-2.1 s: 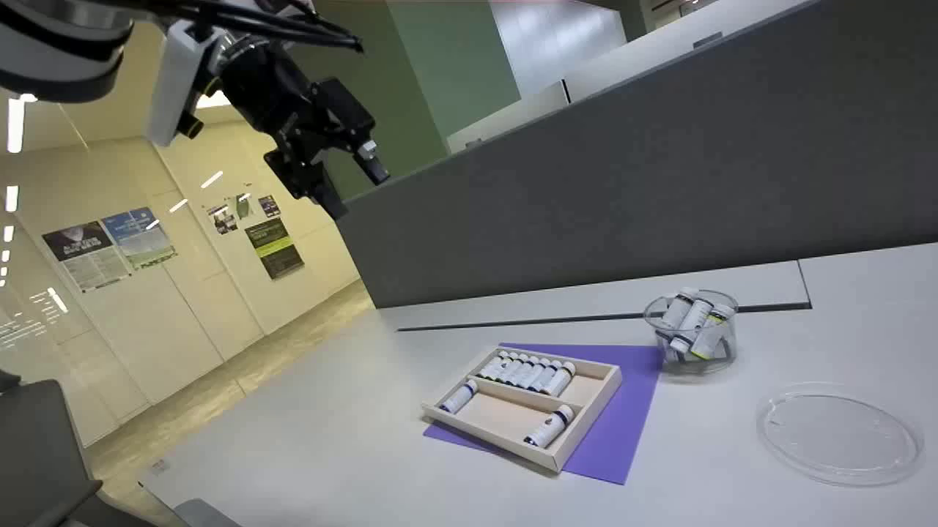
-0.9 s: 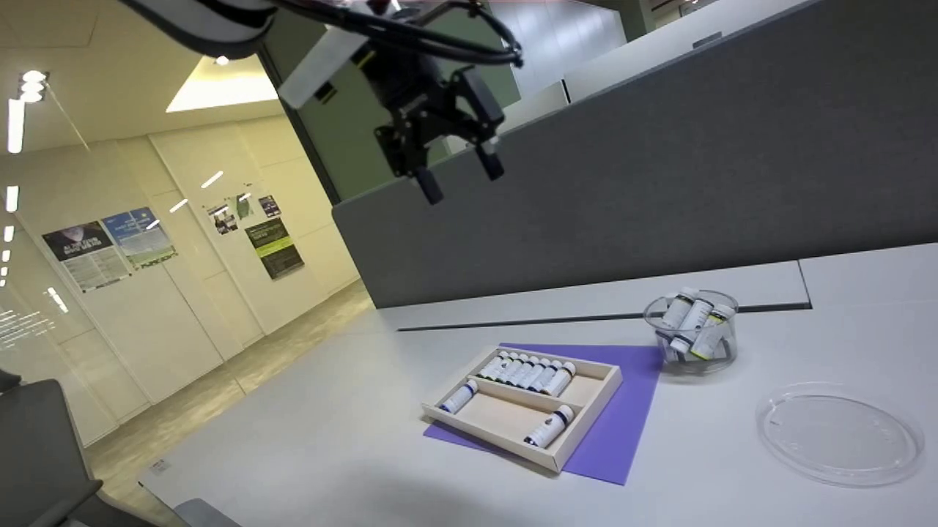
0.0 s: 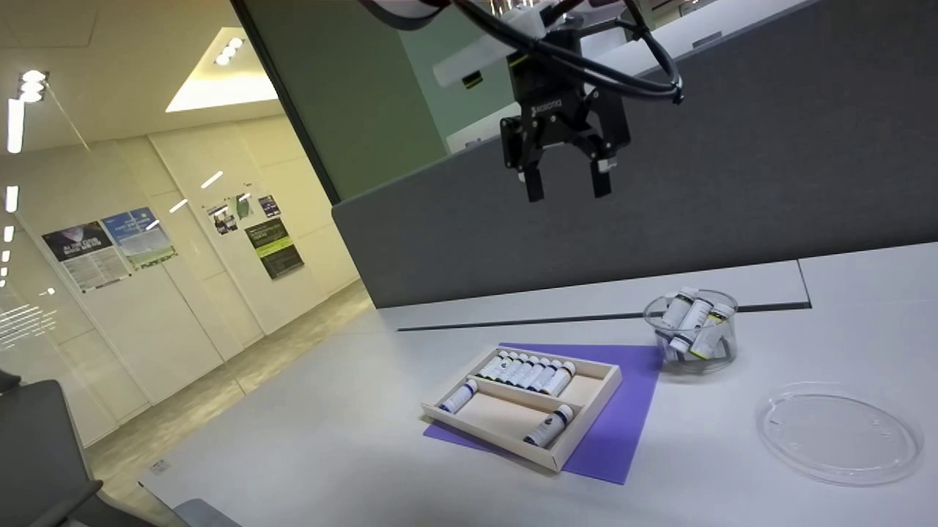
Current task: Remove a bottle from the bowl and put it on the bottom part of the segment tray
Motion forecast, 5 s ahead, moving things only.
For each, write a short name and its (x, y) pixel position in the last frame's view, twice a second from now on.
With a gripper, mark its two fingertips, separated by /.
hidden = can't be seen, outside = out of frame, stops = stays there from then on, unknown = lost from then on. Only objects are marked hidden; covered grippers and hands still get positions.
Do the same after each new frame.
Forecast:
small white bottle with dark cap: (677, 310) (677, 310) (677, 310) (677, 310) (677, 310) (677, 311) (676, 313) (679, 310) (650, 268) (592, 263) (533, 320)
gripper: (603, 195)/(541, 200) (608, 194)/(546, 199) (701, 159)/(633, 170) (730, 201)/(663, 207) (720, 256)/(658, 255) (714, 290)/(658, 285) (699, 300)/(677, 298) (694, 295)/(683, 294) (664, 245)/(653, 245) (606, 246)/(596, 246) (546, 309)/(538, 308)

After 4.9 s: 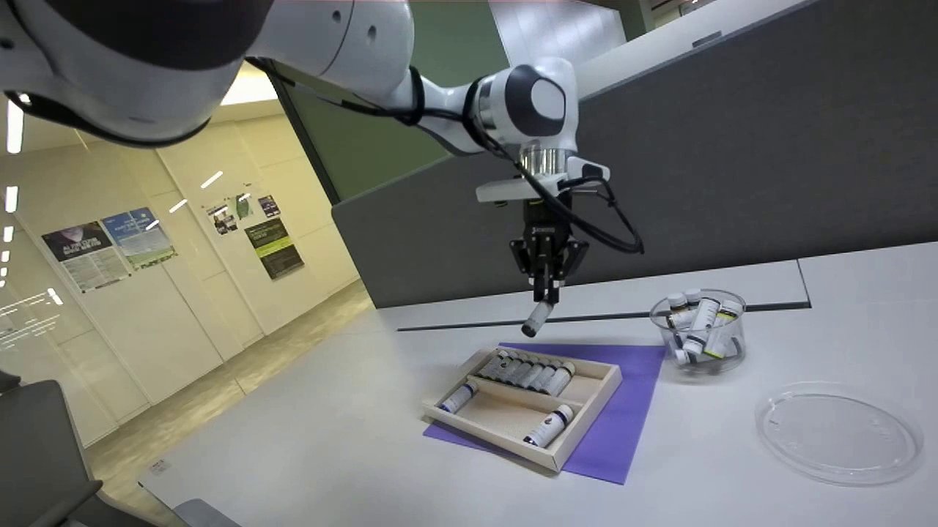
small white bottle with dark cap: (538, 316) (504, 348) (494, 364) (485, 379) (482, 388) (480, 395) (478, 402) stops
gripper: (553, 302)/(544, 301) (516, 335)/(508, 334) (501, 345)/(493, 344) (497, 364)/(489, 363) (493, 379)/(485, 378) (493, 381)/(485, 380) (489, 383)/(481, 383) (492, 377)/(472, 376) (497, 352)/(483, 351) (517, 349)/(517, 349) (520, 305)/(520, 305)

